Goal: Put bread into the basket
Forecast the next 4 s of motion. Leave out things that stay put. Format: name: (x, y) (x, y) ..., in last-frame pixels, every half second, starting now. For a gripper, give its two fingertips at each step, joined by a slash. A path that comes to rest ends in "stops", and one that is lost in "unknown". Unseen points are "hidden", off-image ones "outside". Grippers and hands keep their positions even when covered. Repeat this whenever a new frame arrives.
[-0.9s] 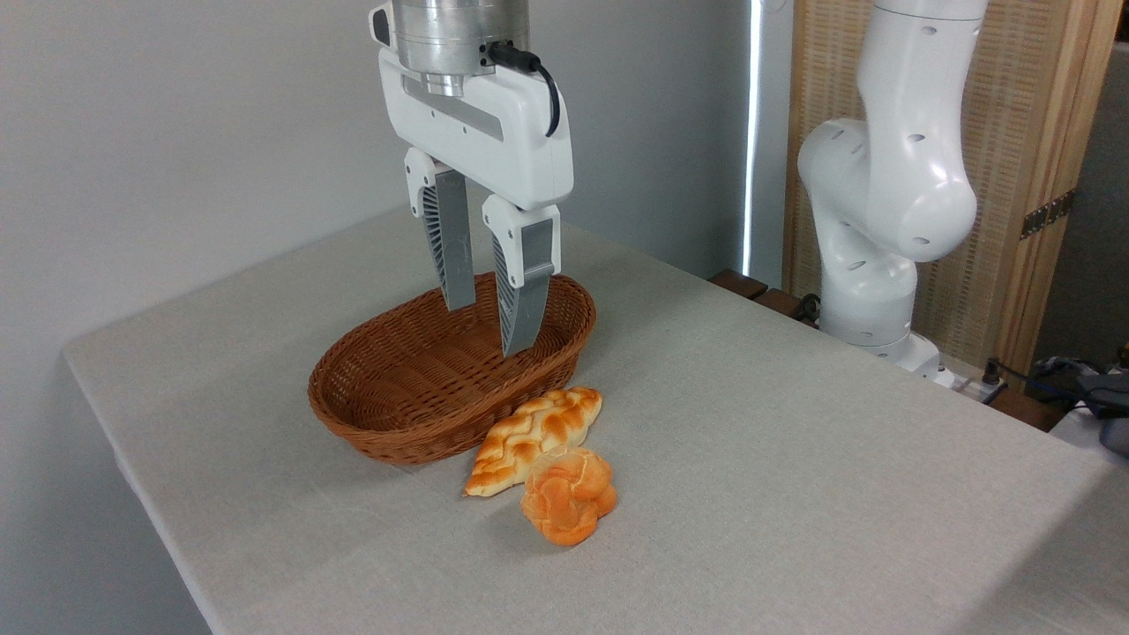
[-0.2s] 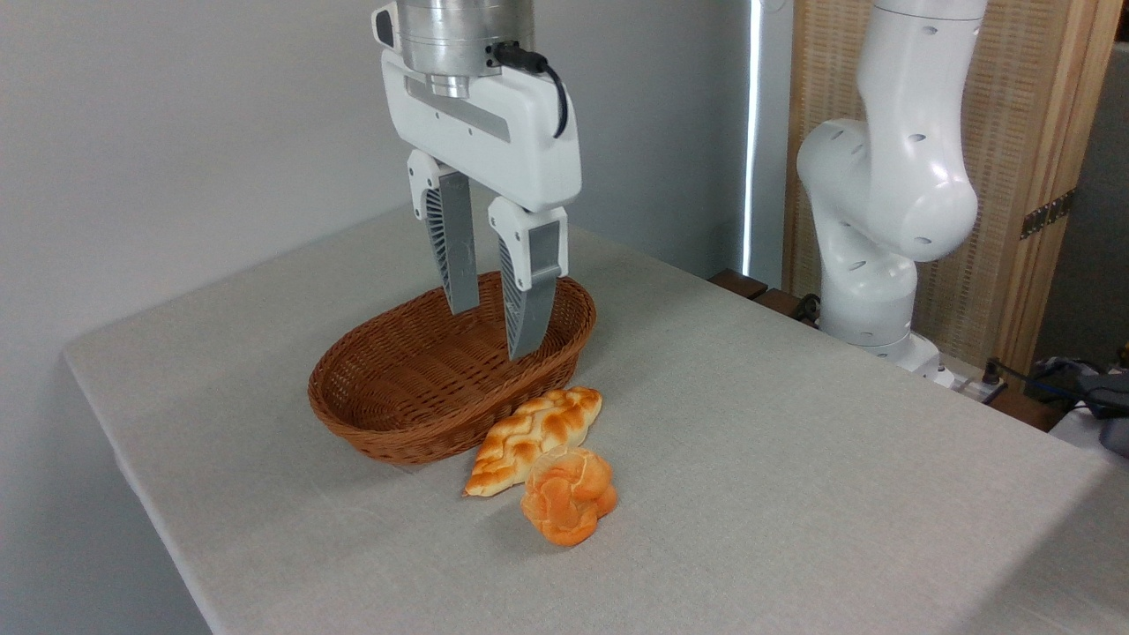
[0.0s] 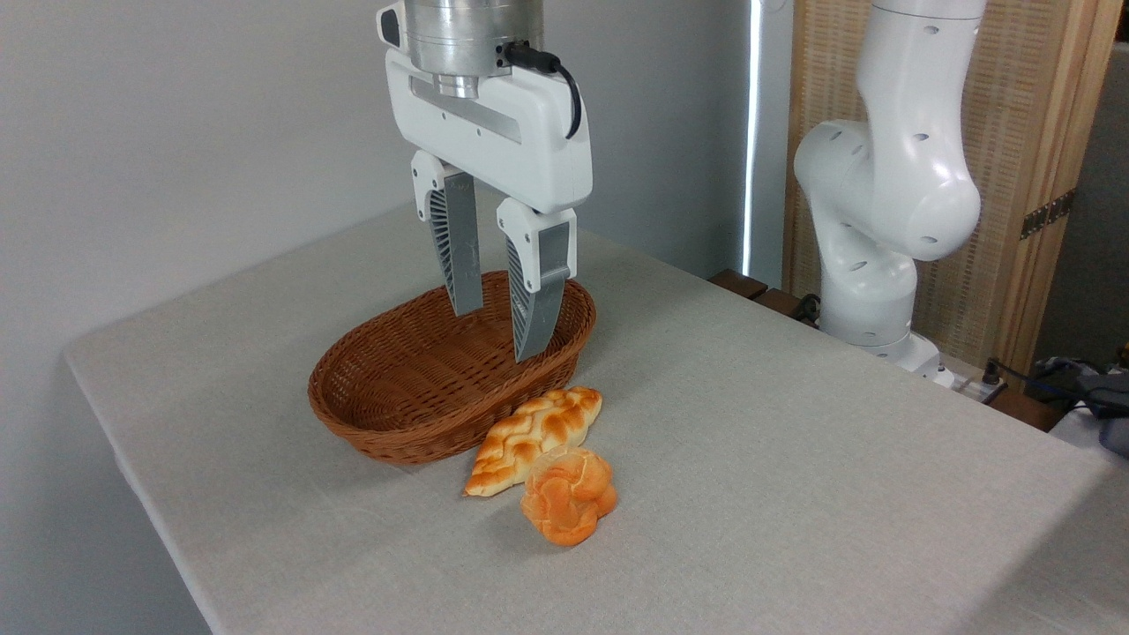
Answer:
round knotted bread roll: (568, 496) (568, 496) (568, 496) (568, 496) (568, 496) (568, 496) (568, 497) (475, 390) (446, 361)
white gripper with grey fingers: (468, 312)/(529, 358) (471, 306)/(530, 353) (488, 298)/(545, 345) (512, 329)/(568, 375) (528, 420)/(582, 468) (552, 468)/(600, 510) (561, 479)/(589, 504) (471, 373)/(496, 395) (424, 310)/(447, 335)

